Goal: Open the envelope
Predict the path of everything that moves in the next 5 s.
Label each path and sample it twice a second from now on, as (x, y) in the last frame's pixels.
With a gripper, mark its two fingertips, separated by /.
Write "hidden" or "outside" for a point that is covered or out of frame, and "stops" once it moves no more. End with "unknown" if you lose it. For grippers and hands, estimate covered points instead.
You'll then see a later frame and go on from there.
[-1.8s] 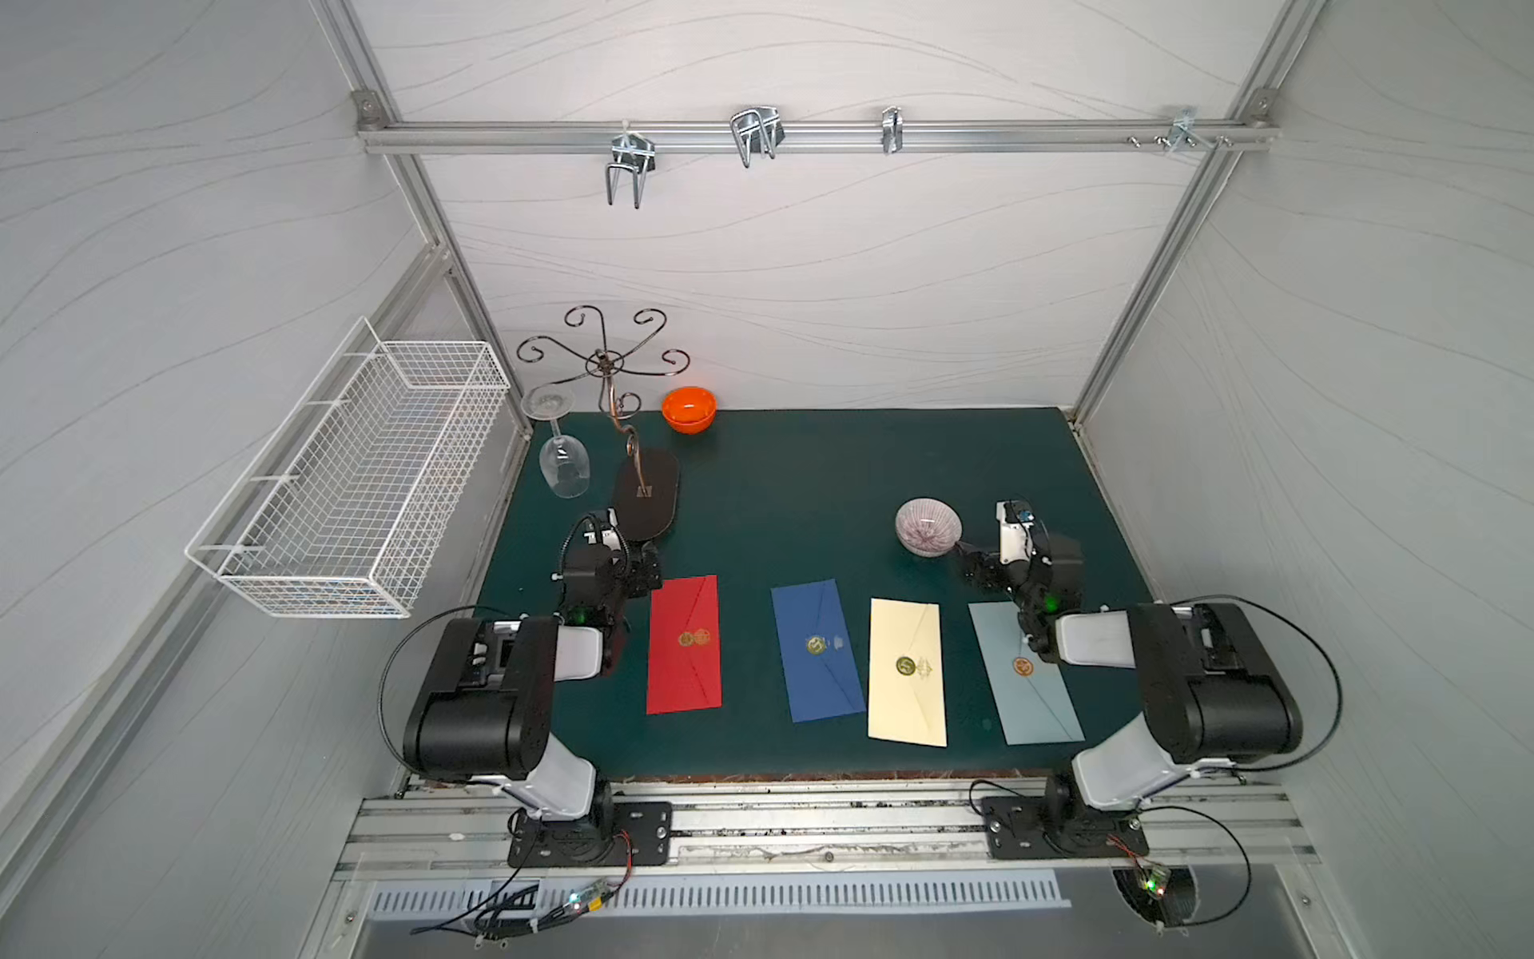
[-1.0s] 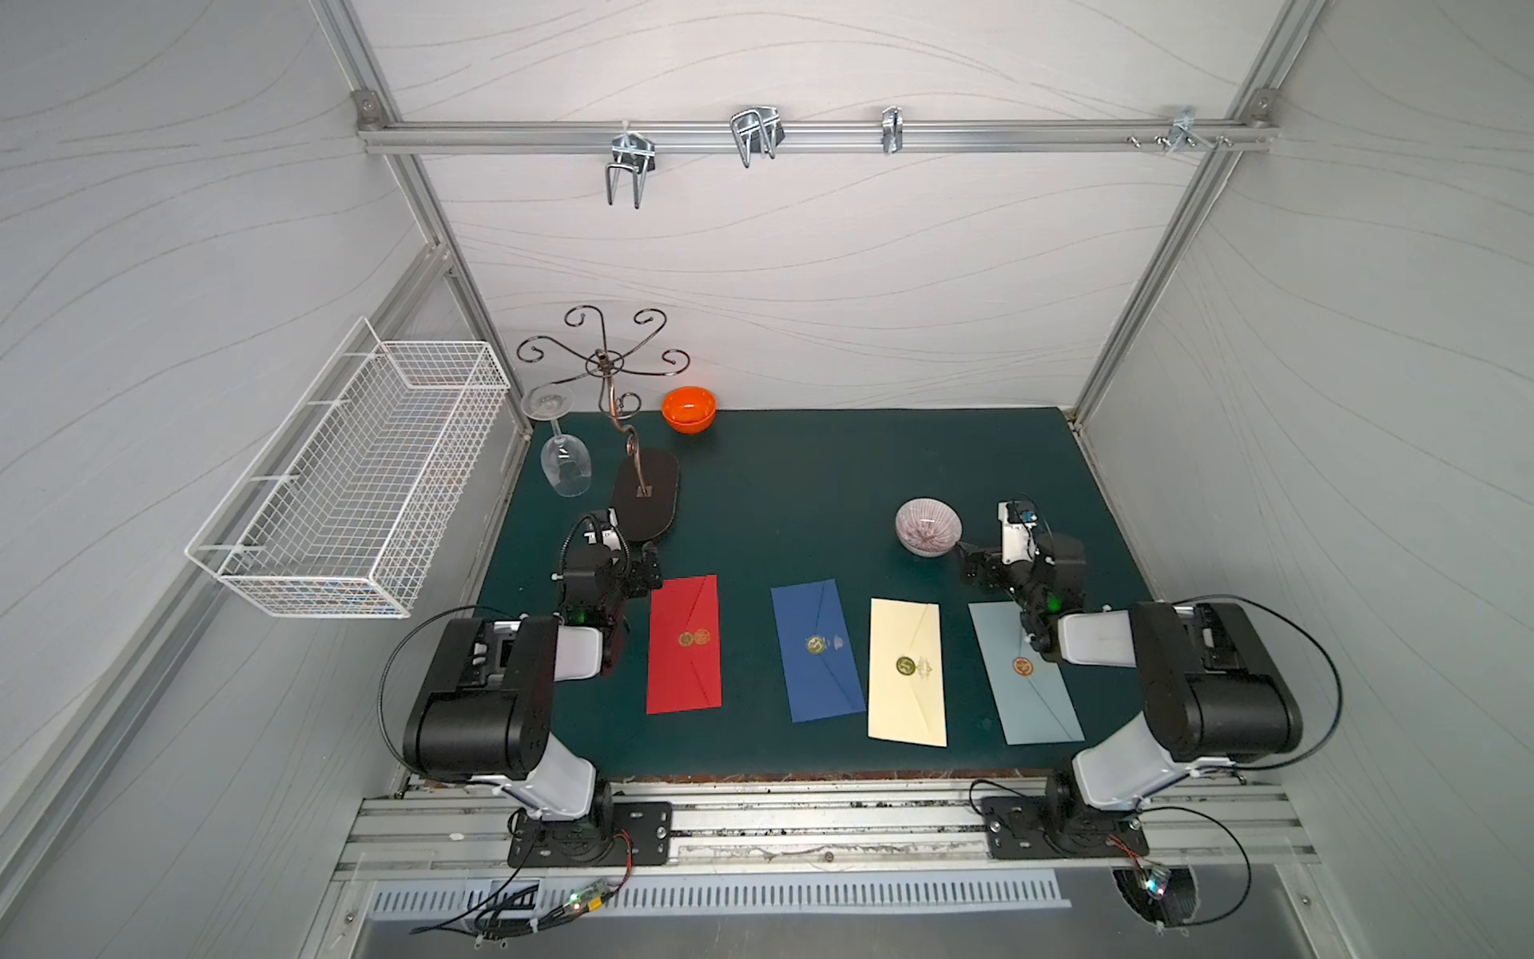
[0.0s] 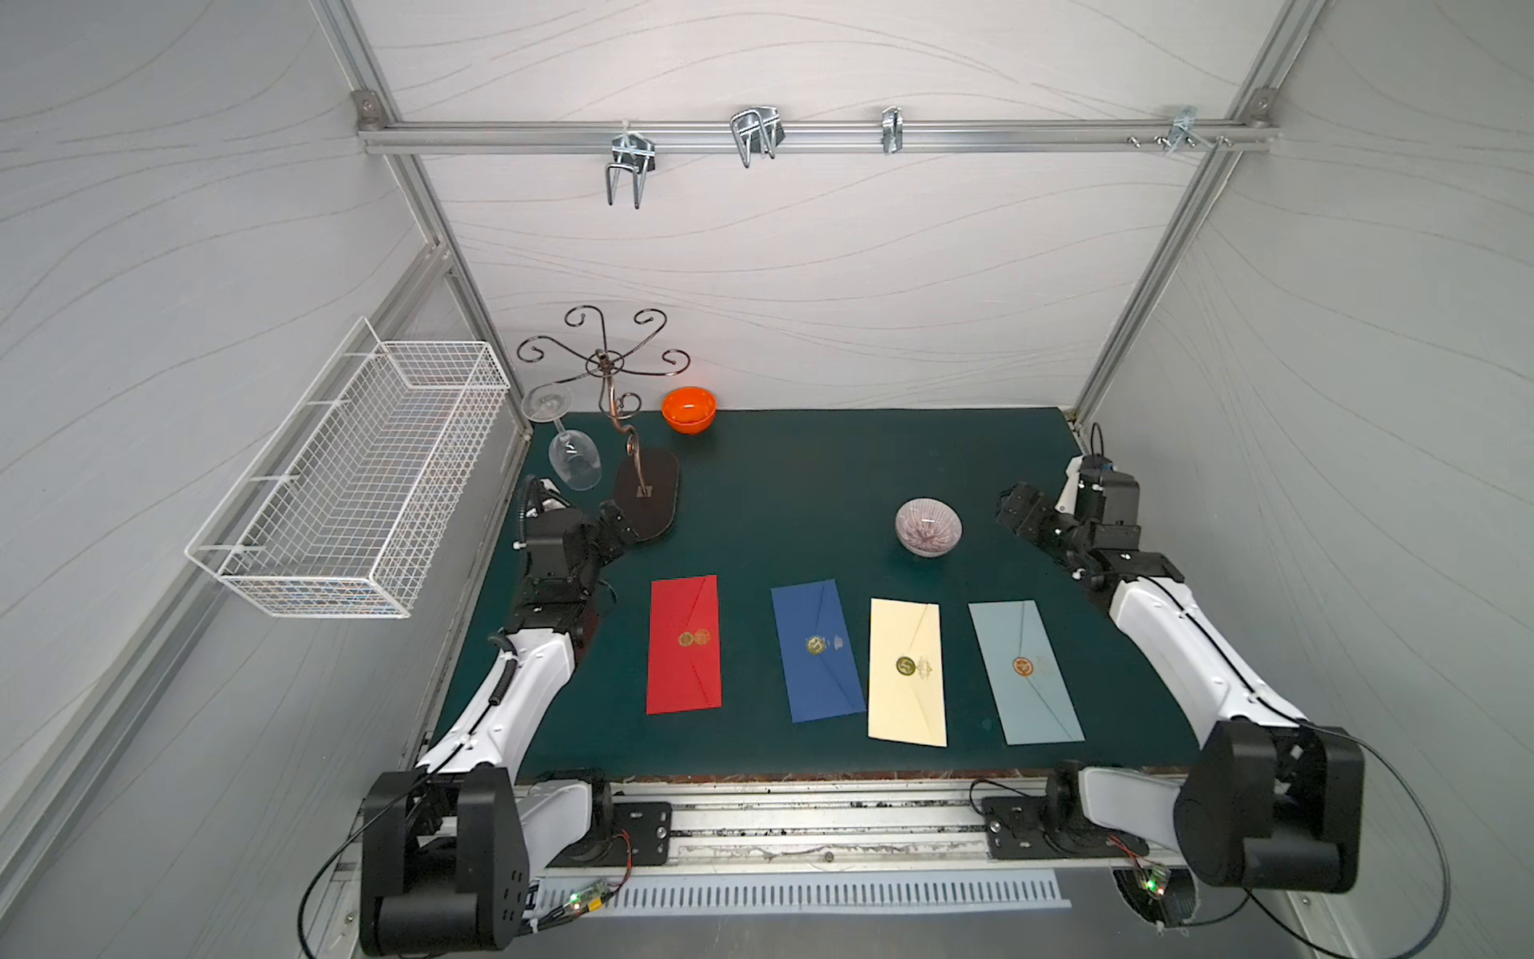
dark blue envelope: (817, 650) (817, 650) (817, 650) (817, 650) (817, 650) (817, 650) (817, 650) (817, 650) (817, 650) (817, 650) (786, 647)
robot's left gripper: (564, 536)/(616, 506) (662, 562)/(697, 536) (759, 627)/(802, 622) (831, 635)/(875, 642) (823, 648)/(868, 655) (788, 623)/(830, 622) (786, 620)/(829, 621) (800, 617)/(851, 637) (805, 618)/(857, 646) (807, 612)/(855, 642) (772, 617)/(821, 647)
robot's right gripper: (999, 496)/(1046, 524) (915, 569)/(954, 586) (895, 619)/(941, 631) (929, 634)/(975, 660) (923, 632)/(967, 658) (917, 634)/(959, 660) (904, 644)/(946, 665) (941, 636)/(985, 664) (941, 642)/(985, 671) (941, 646)/(986, 675) (931, 649)/(973, 677)

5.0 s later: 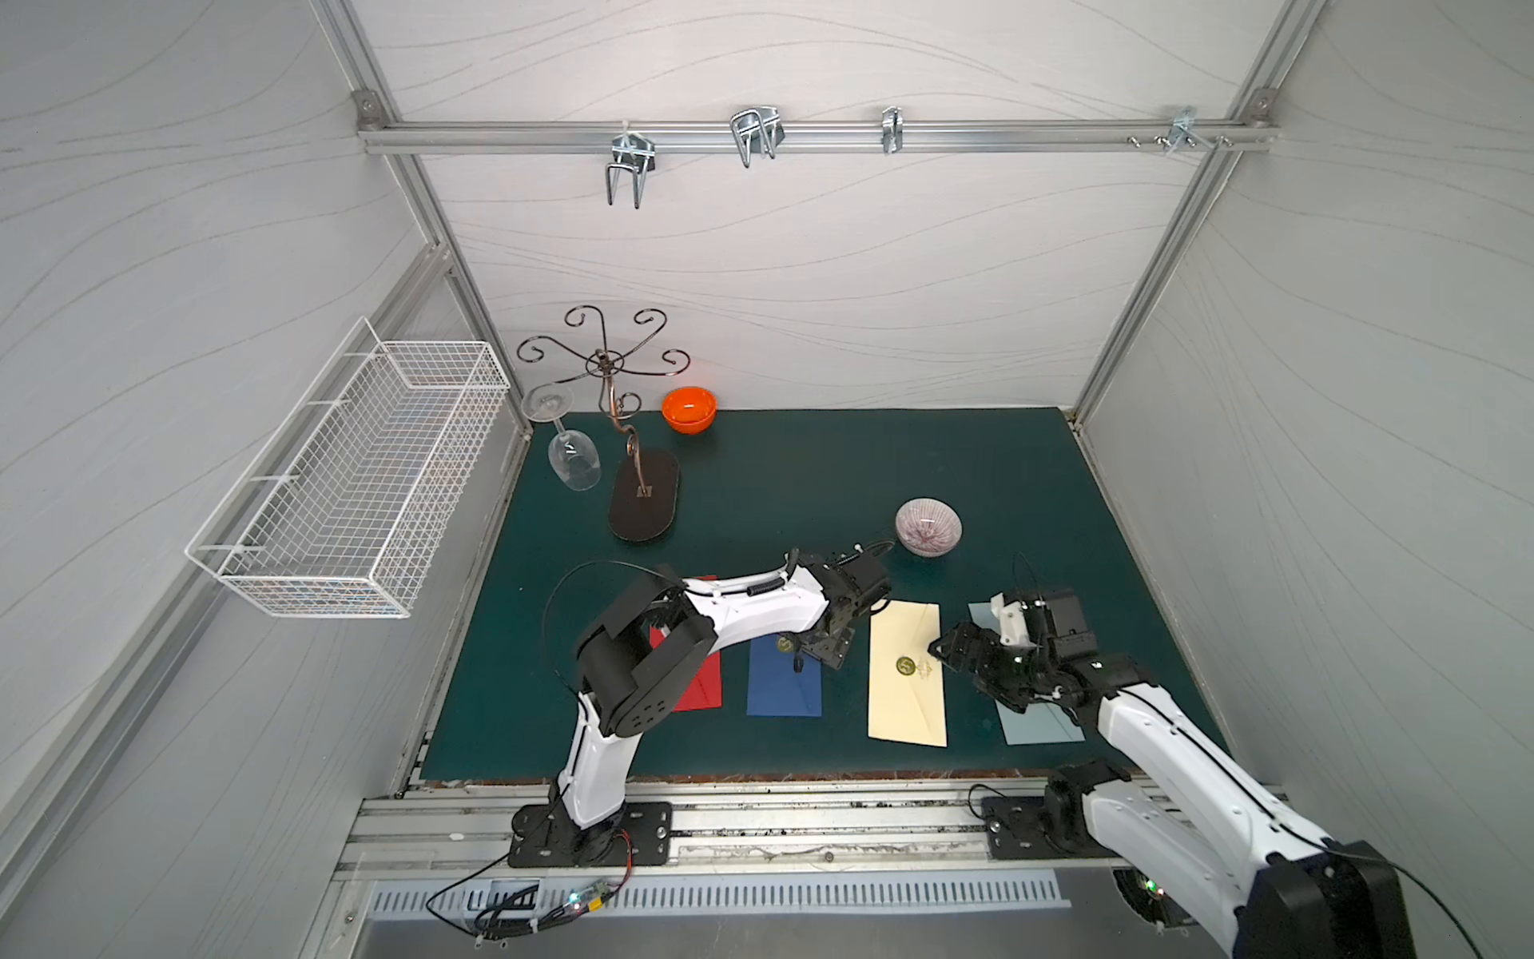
cream envelope with gold seal: (906, 671) (906, 671) (906, 671) (906, 671) (906, 671) (906, 671) (906, 671) (890, 661) (875, 650) stops
pink patterned bowl: (928, 525) (928, 525) (926, 511) (925, 497) stops
robot's left gripper: (772, 617)/(821, 647) (773, 596)/(828, 621) (745, 599)/(804, 614) (755, 597)/(814, 611) (802, 615)/(849, 627) (847, 654)/(876, 658) (878, 665)/(901, 667) (868, 664)/(887, 665) (843, 634)/(863, 632) (842, 650)/(862, 649) (832, 697)/(853, 697)
robot's right gripper: (931, 649)/(973, 677) (909, 624)/(949, 649) (871, 552)/(914, 565) (886, 520)/(928, 532) (898, 529)/(939, 546) (922, 632)/(951, 652) (919, 644)/(946, 665) (913, 632)/(934, 654) (892, 623)/(913, 644) (900, 632)/(922, 654) (901, 668)/(924, 690)

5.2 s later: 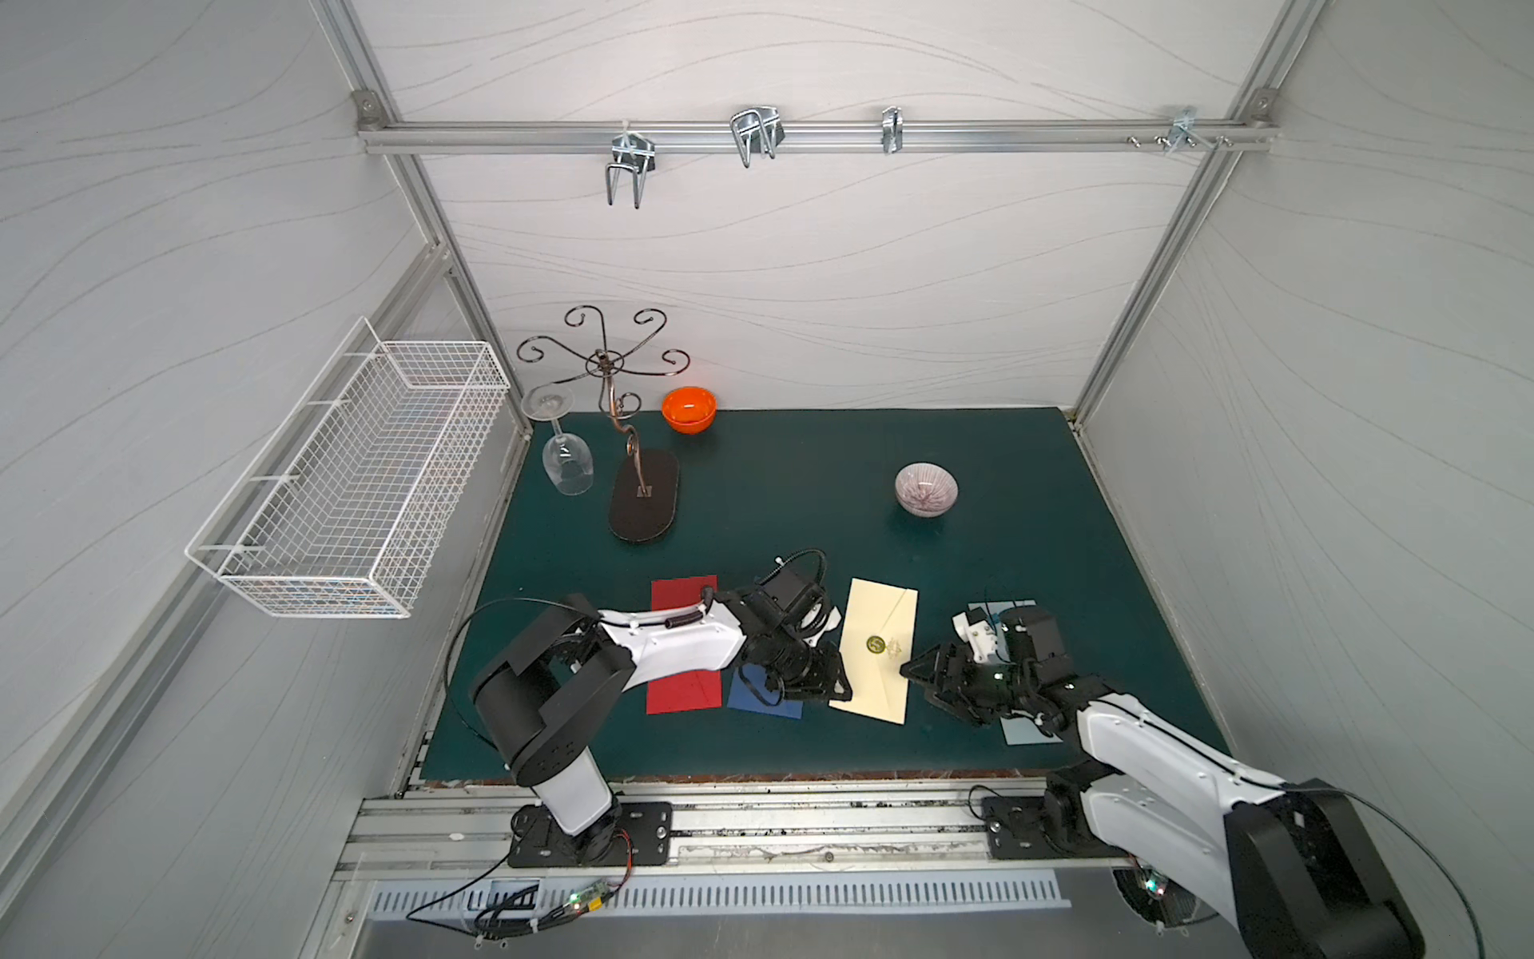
cream envelope with gold seal: (875, 650) (875, 650) (872, 645) (872, 644) (872, 640) (871, 637) (877, 629) (889, 582) (865, 550) stops
robot's left gripper: (833, 696)/(853, 696) (837, 699)/(858, 699) (839, 701)/(859, 702) (839, 701)/(859, 702) (841, 701)/(860, 702) (841, 701)/(861, 702) (835, 687)/(859, 690) (812, 610)/(845, 616) (739, 557)/(786, 561) (739, 537)/(781, 541) (764, 526)/(797, 548)
robot's right gripper: (901, 672)/(925, 694) (895, 670)/(917, 693) (894, 668)/(915, 692) (889, 668)/(905, 688) (879, 671)/(888, 684) (883, 675)/(886, 678) (891, 669)/(891, 669) (904, 632)/(904, 632) (885, 590)/(885, 590) stops

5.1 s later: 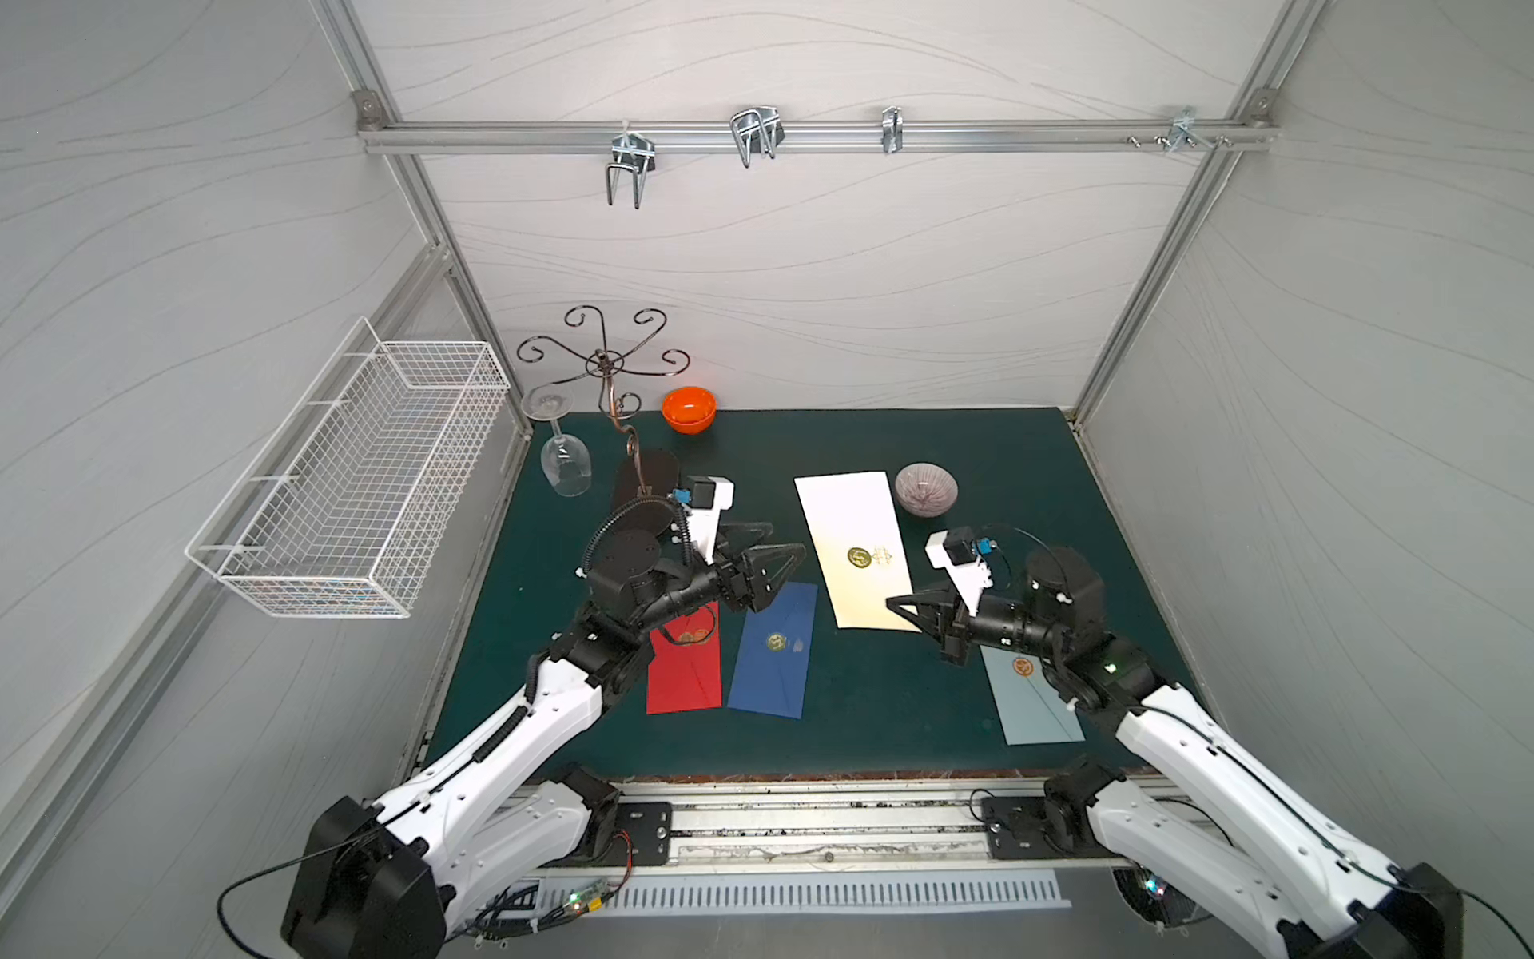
robot's left gripper: (770, 525)/(800, 549) (798, 527)/(817, 547) (816, 513)/(824, 530) (821, 513)/(824, 522) (825, 520)/(825, 521) (826, 525)/(826, 525) (825, 526)/(825, 526) (825, 522)/(826, 524) (829, 514)/(833, 519) (834, 512)/(839, 508) (825, 507)/(831, 503)
robot's right gripper: (887, 601)/(888, 601) (887, 605)/(887, 605) (879, 603)/(879, 602) (876, 603)/(876, 602) (874, 604)/(874, 604) (874, 596)/(881, 578) (856, 579)/(859, 565) (857, 574)/(857, 574) (867, 566)/(867, 566) (871, 567)/(871, 566) (892, 554)/(892, 554)

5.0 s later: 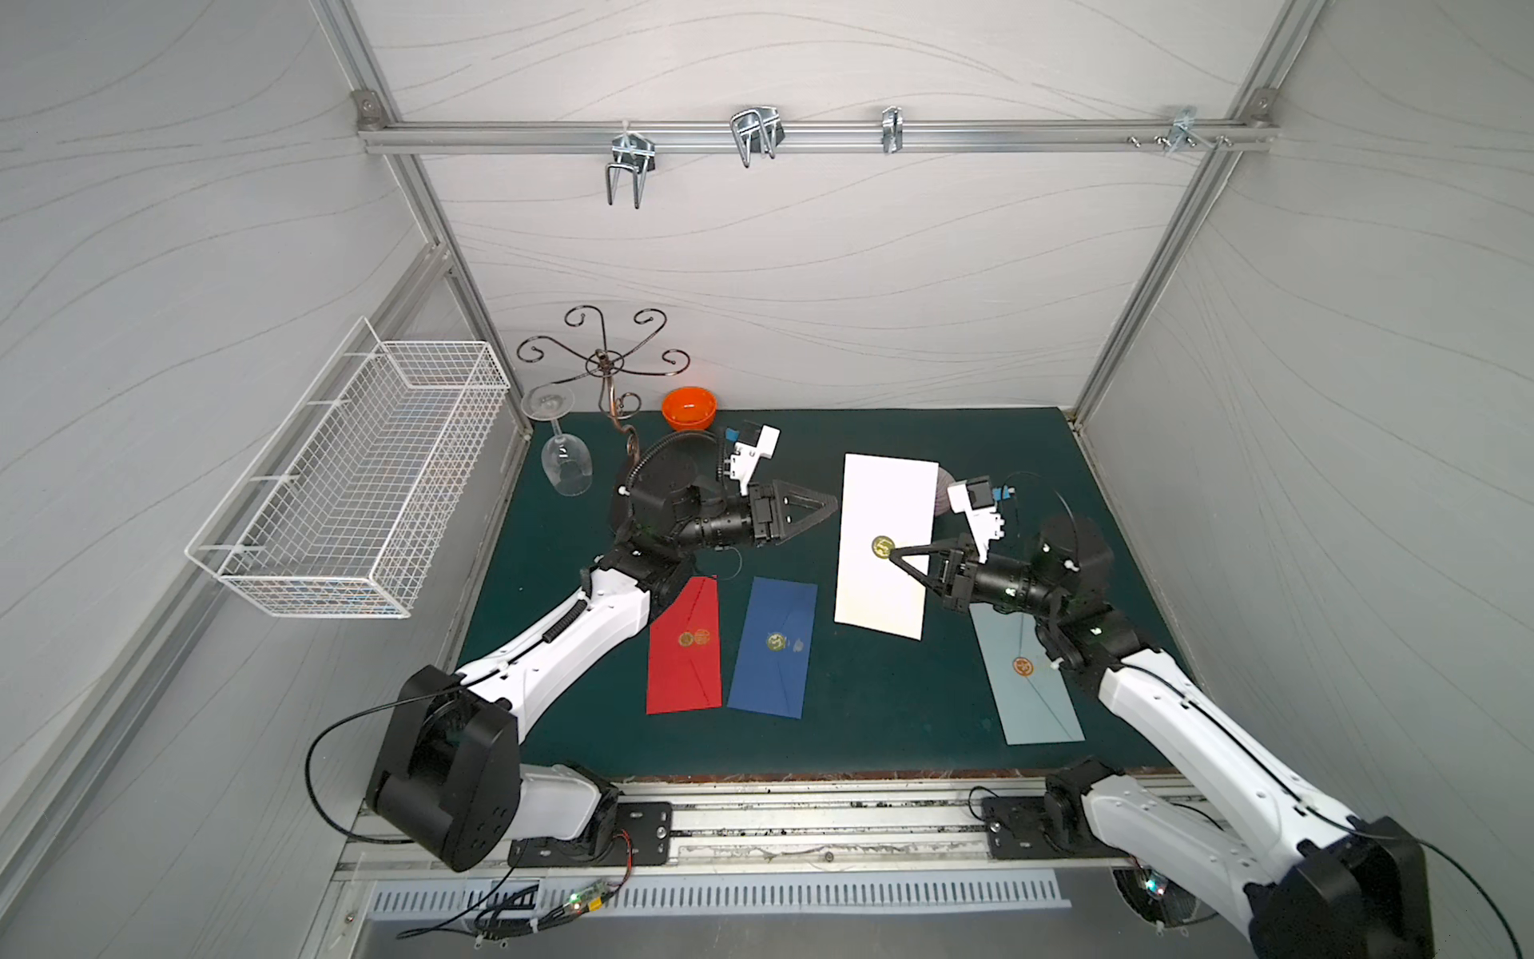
cream envelope with gold seal: (885, 544) (880, 550) (861, 563) (846, 571) (840, 582) (834, 596) (848, 613) stops
robot's left gripper: (825, 507)/(831, 503) (814, 510)/(820, 516) (814, 512)/(820, 525) (819, 524)/(820, 525) (829, 546)/(829, 547) (832, 550)/(832, 550) (842, 565)/(843, 565) stops
robot's right gripper: (890, 555)/(890, 555) (890, 560)/(890, 560) (865, 576)/(865, 576) (859, 577)/(859, 573) (901, 544)/(922, 543) (887, 568)/(911, 580) (884, 577)/(913, 592) (878, 579)/(908, 595) (866, 577)/(898, 590) (855, 582)/(886, 593) (853, 586)/(884, 597)

